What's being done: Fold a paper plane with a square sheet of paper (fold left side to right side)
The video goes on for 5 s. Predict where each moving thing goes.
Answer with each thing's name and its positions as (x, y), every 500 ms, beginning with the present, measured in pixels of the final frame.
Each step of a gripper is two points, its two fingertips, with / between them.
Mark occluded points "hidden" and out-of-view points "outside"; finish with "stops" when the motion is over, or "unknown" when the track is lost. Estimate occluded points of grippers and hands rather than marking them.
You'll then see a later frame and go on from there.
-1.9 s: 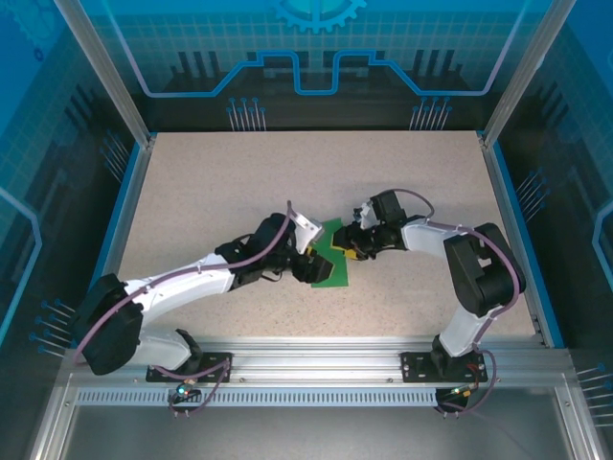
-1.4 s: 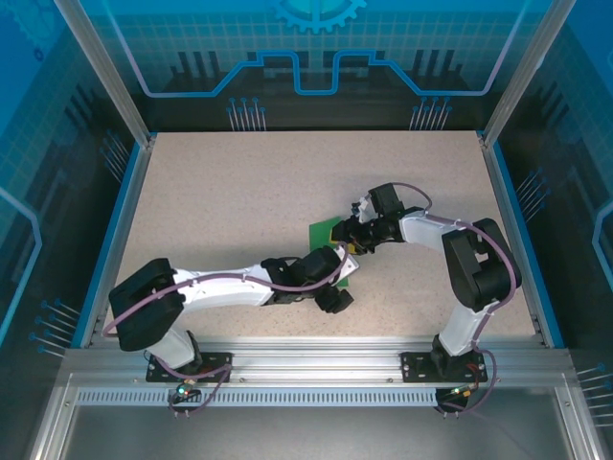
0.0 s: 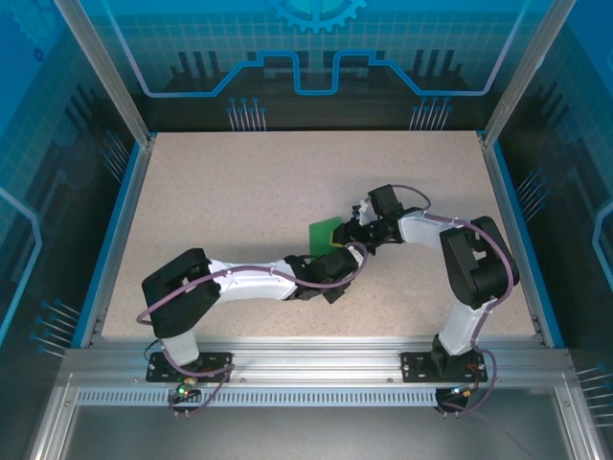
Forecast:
robot's left gripper: (337, 275)/(339, 278) (332, 273)/(333, 273) (323, 265)/(323, 265) (315, 261)/(316, 261) stops
robot's right gripper: (331, 243)/(340, 250) (331, 240)/(342, 247) (350, 250)/(355, 252) (343, 280)/(343, 280) (345, 282)/(345, 282) (345, 282)/(345, 282) (345, 282)/(345, 282) (345, 282)/(345, 282) (337, 264)/(337, 264) (322, 253)/(322, 253) (323, 259)/(323, 259)

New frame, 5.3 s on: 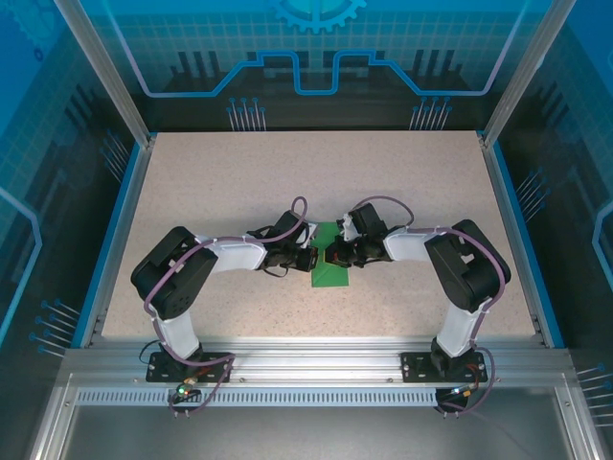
robot's left gripper: (314, 261)/(314, 261) (314, 261)/(314, 261) (317, 257)/(322, 259) (324, 275)/(328, 276) (322, 278)/(325, 279) (320, 280)/(324, 280) (317, 283)/(319, 284) (308, 286)/(311, 287) (316, 281)/(317, 281) stops
robot's right gripper: (325, 260)/(325, 260) (326, 262)/(327, 262) (327, 263)/(327, 263) (327, 263)/(327, 263) (327, 263)/(327, 263) (327, 263)/(327, 263) (327, 264)/(327, 264) (327, 264)/(327, 264) (327, 264)/(327, 264) (330, 264)/(331, 264) (324, 273)/(324, 273)

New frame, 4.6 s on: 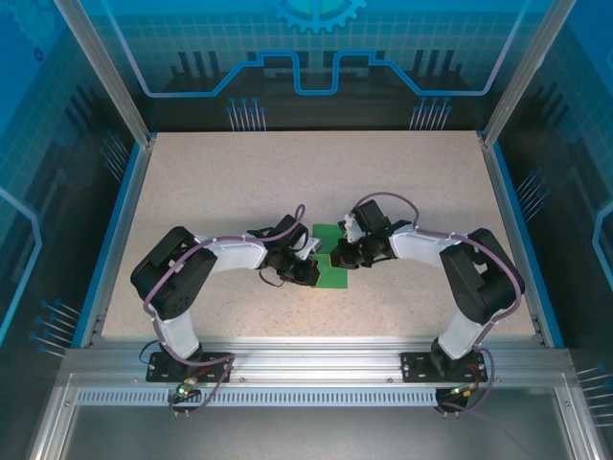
robot's left gripper: (316, 283)/(316, 283) (316, 283)/(316, 283) (316, 282)/(316, 282) (316, 282)/(316, 282) (316, 282)/(316, 282) (317, 281)/(317, 281) (317, 281)/(317, 281) (317, 279)/(317, 279) (317, 278)/(317, 278) (314, 279)/(316, 280) (298, 257)/(311, 259)
robot's right gripper: (331, 264)/(331, 264) (322, 274)/(322, 274) (322, 276)/(323, 276) (324, 276)/(324, 276) (330, 271)/(330, 271) (335, 268)/(335, 268) (340, 264)/(341, 264) (345, 260)/(346, 260) (352, 256)/(352, 256) (354, 254)/(354, 254) (365, 230)/(380, 234)

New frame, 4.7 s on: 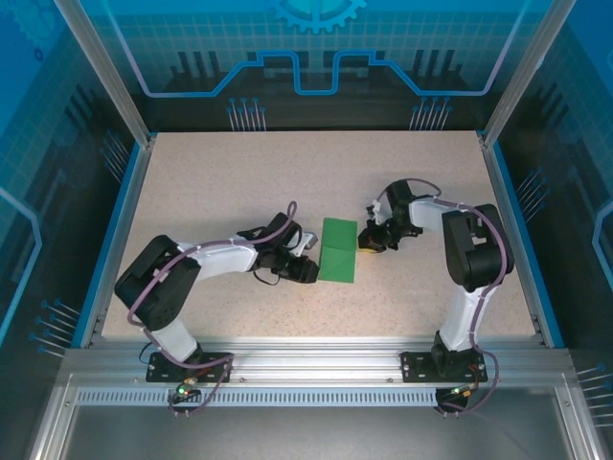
green paper sheet: (338, 250) (338, 250) (337, 249) (337, 249) (338, 247) (338, 245) (332, 197) (323, 178) (314, 185) (313, 197) (296, 230)
robot's left gripper: (308, 276)/(315, 277) (306, 254)/(318, 255) (324, 247)/(329, 248) (322, 247)/(322, 247) (322, 244)/(322, 244) (299, 234)/(314, 233) (283, 206)/(298, 203) (304, 202)/(311, 203) (309, 203)/(311, 203) (307, 210)/(307, 210) (288, 242)/(288, 242)
robot's right gripper: (358, 249)/(359, 249) (365, 234)/(381, 238) (366, 242)/(381, 247) (357, 245)/(372, 250) (336, 248)/(348, 252) (334, 245)/(334, 245) (337, 194)/(337, 194) (321, 193)/(321, 193) (318, 194)/(319, 193) (353, 191)/(368, 189) (401, 220)/(433, 224)

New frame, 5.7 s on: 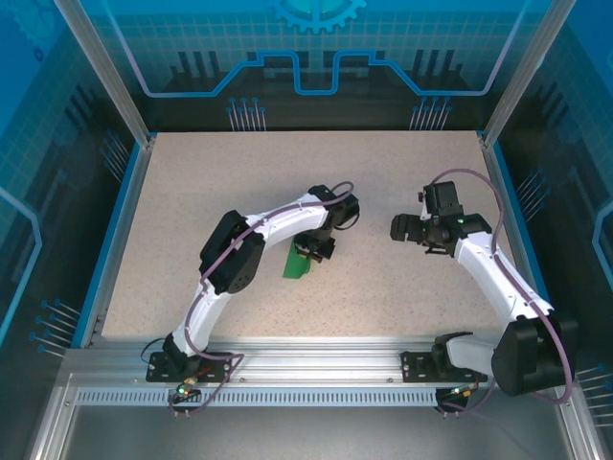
green paper sheet: (305, 246) (314, 245) (314, 245) (314, 245) (315, 246) (317, 247) (319, 248) (322, 250) stops
robot's left gripper: (305, 257)/(310, 260) (316, 253)/(332, 253) (281, 246)/(297, 240) (287, 251)/(301, 244) (290, 256)/(304, 249) (299, 255)/(304, 252) (304, 255)/(304, 255) (307, 258)/(307, 258) stops
robot's right gripper: (399, 230)/(429, 235) (382, 233)/(407, 238) (334, 232)/(346, 234) (321, 223)/(331, 225) (322, 226)/(332, 227) (322, 227)/(332, 228) (326, 222)/(342, 222) (320, 267)/(337, 255) (307, 286)/(322, 271) (307, 277)/(314, 269) (310, 277)/(311, 276)

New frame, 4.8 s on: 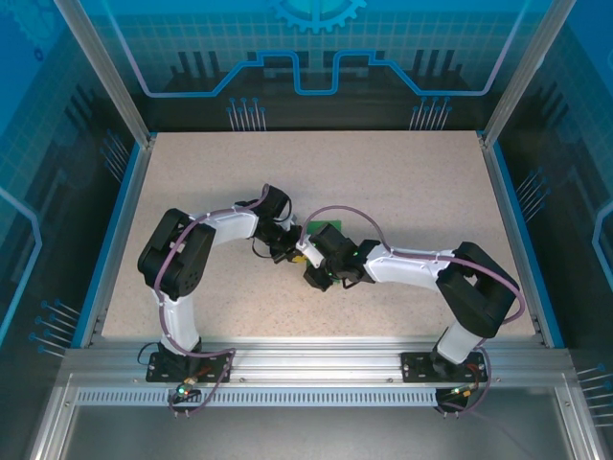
robot's left gripper: (308, 258)/(308, 258) (308, 260)/(308, 260) (307, 261)/(309, 260) (295, 246)/(302, 242) (327, 235)/(330, 233) (327, 245)/(329, 244) stops
robot's right gripper: (309, 277)/(312, 273) (311, 276)/(312, 275) (317, 274)/(317, 274) (319, 275)/(319, 274) (320, 274)/(320, 274) (324, 269)/(325, 269) (335, 263)/(336, 263) (339, 261)/(339, 261) stops

